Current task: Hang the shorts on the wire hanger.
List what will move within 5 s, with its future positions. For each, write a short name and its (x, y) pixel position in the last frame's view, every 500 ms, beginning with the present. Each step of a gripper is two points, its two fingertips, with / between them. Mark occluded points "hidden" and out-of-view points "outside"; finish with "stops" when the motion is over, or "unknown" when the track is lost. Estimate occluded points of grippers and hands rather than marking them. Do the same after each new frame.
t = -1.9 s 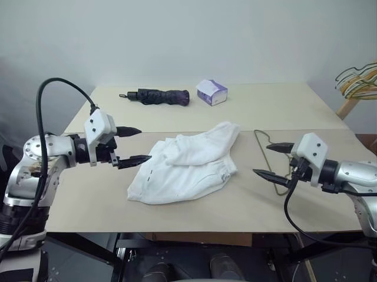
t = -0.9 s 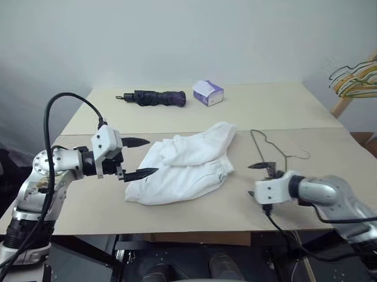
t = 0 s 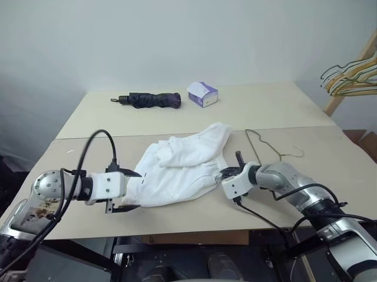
white shorts: (179, 167) (181, 167) (186, 166) (193, 133) (190, 72) (187, 122) (176, 157) (173, 176) (170, 179) (168, 182) (167, 183)
green wire hanger: (269, 158) (270, 159) (266, 157) (266, 156) (262, 153) (254, 150) (261, 154) (266, 156) stops
left gripper: (142, 176)/(141, 206) (142, 180)/(139, 193) (143, 177)/(142, 182) (146, 119)/(146, 126) (133, 48)/(134, 53) (148, 117)/(149, 120) (119, 203)/(118, 207) (127, 231)/(127, 234) (145, 191)/(148, 201) (163, 150)/(169, 168) (171, 136)/(178, 157)
right gripper: (220, 172)/(221, 176) (217, 170)/(219, 175) (222, 172)/(224, 175) (221, 102)/(222, 105) (235, 58)/(235, 61) (227, 127)/(227, 130) (222, 173)/(224, 177) (230, 190)/(233, 194) (248, 183)/(250, 189) (266, 175)/(268, 184) (274, 177)/(275, 182)

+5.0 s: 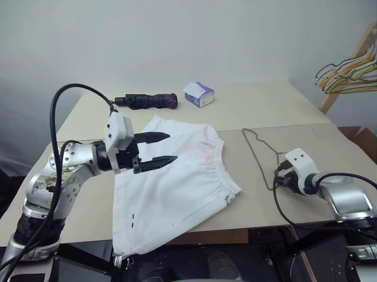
white shorts: (167, 183) (165, 183) (160, 185) (156, 187) (154, 187) (154, 189) (152, 192) (150, 194) (148, 196) stops
green wire hanger: (266, 156) (268, 154) (263, 151) (257, 150) (255, 150) (251, 144) (239, 130) (227, 115) (223, 112) (221, 113) (216, 123)
left gripper: (171, 136)/(178, 157) (175, 135)/(182, 156) (178, 137)/(185, 158) (179, 139)/(186, 161) (179, 141)/(186, 163) (181, 140)/(188, 162) (186, 137)/(192, 160) (191, 134)/(196, 157) (194, 138)/(197, 149) (194, 142)/(195, 145) (185, 147)/(185, 150)
right gripper: (274, 177)/(275, 182) (276, 174)/(277, 181) (272, 167)/(271, 173) (265, 164)/(264, 167) (264, 163)/(264, 165) (265, 153)/(264, 155) (263, 130)/(262, 133) (260, 108)/(259, 111) (259, 103)/(258, 106) (258, 105)/(257, 108) (261, 117)/(252, 144)

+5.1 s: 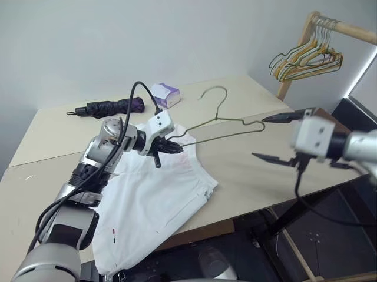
white shorts: (147, 196) (149, 193) (151, 190) (151, 190) (151, 190) (156, 187) (163, 184) (166, 183) stops
green wire hanger: (214, 125) (216, 136) (217, 144) (216, 142) (242, 147) (248, 155) (245, 161) (240, 157) (231, 154) (229, 156) (227, 154)
left gripper: (183, 149)/(183, 151) (181, 154)/(181, 156) (181, 159)/(181, 161) (180, 158)/(180, 162) (160, 124)/(166, 148) (155, 132)/(160, 157) (156, 144)/(159, 172) (155, 145)/(159, 172) (154, 145)/(158, 173) stops
right gripper: (262, 120)/(252, 153) (251, 135)/(247, 161) (242, 150)/(240, 162) (241, 160)/(240, 162) (259, 179)/(257, 182) (256, 189)/(255, 191) (248, 193)/(247, 194) (246, 187)/(245, 189) (238, 183)/(237, 185) (237, 184)/(238, 186) (235, 181)/(235, 184)

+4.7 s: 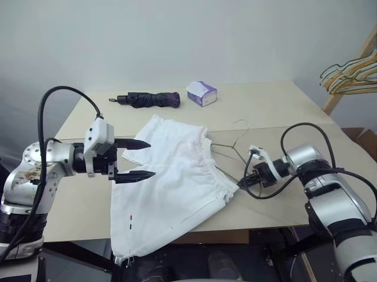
white shorts: (166, 182) (165, 181) (165, 181) (166, 178) (171, 171) (157, 184) (152, 188) (152, 188) (152, 187) stops
green wire hanger: (229, 156) (227, 153) (225, 150) (224, 141) (222, 117) (203, 130) (198, 132) (197, 130) (197, 122) (198, 110) (198, 104)
left gripper: (151, 146)/(156, 173) (151, 146)/(156, 174) (151, 147)/(156, 175) (152, 145)/(156, 173) (154, 127)/(159, 156) (165, 102)/(164, 134) (164, 132)/(163, 145) (164, 141)/(165, 144) (164, 139)/(166, 142) (166, 133)/(167, 135) (166, 129)/(167, 131)
right gripper: (237, 184)/(237, 186) (234, 180)/(234, 182) (231, 176)/(231, 178) (231, 166)/(231, 168) (239, 142)/(238, 144) (229, 151)/(229, 154) (228, 153)/(227, 156) (241, 142)/(237, 151) (265, 139)/(253, 153) (258, 152)/(241, 162) (220, 156)/(207, 165)

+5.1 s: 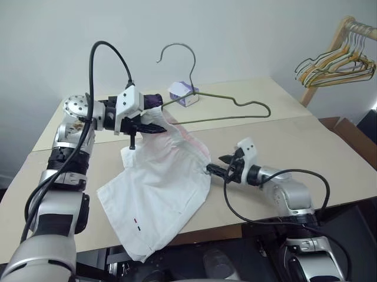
white shorts: (154, 184) (158, 184) (159, 186) (168, 188) (175, 189) (176, 189) (177, 190) stops
green wire hanger: (198, 103) (197, 104) (194, 112) (183, 128) (175, 139) (175, 139) (174, 140) (173, 142) (173, 141) (173, 142) (173, 145)
left gripper: (166, 129)/(167, 131) (165, 129)/(166, 132) (162, 135)/(164, 137) (154, 147)/(155, 149) (147, 155)/(148, 158) (147, 156)/(148, 158) stops
right gripper: (218, 158)/(206, 167) (220, 164)/(208, 172) (210, 162)/(207, 165) (217, 157)/(216, 159) (225, 155)/(225, 157) (227, 155)/(227, 157) stops

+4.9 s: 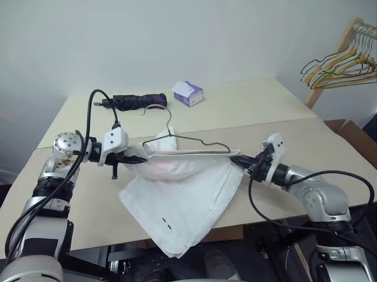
white shorts: (180, 191) (182, 191) (184, 190) (195, 186) (208, 182) (209, 183) (209, 189) (222, 179) (268, 169) (336, 160) (347, 170)
green wire hanger: (173, 143) (175, 152) (179, 156) (189, 148) (200, 139) (202, 135) (210, 133) (256, 138) hidden hidden hidden
left gripper: (146, 159)/(147, 160) (148, 162)/(149, 163) (149, 161)/(151, 163) (156, 152)/(157, 154) (165, 143)/(166, 145) (164, 137)/(167, 143) (164, 113)/(166, 136) (163, 84)/(174, 110) (171, 59)/(187, 86) (186, 38)/(204, 62) (188, 39)/(206, 65)
right gripper: (230, 156)/(229, 158) (228, 157)/(227, 159) (229, 153)/(224, 160) (229, 142)/(219, 159) (225, 138)/(219, 154) (225, 152)/(224, 154) (227, 166)/(226, 169) (256, 167)/(255, 169) outside outside outside

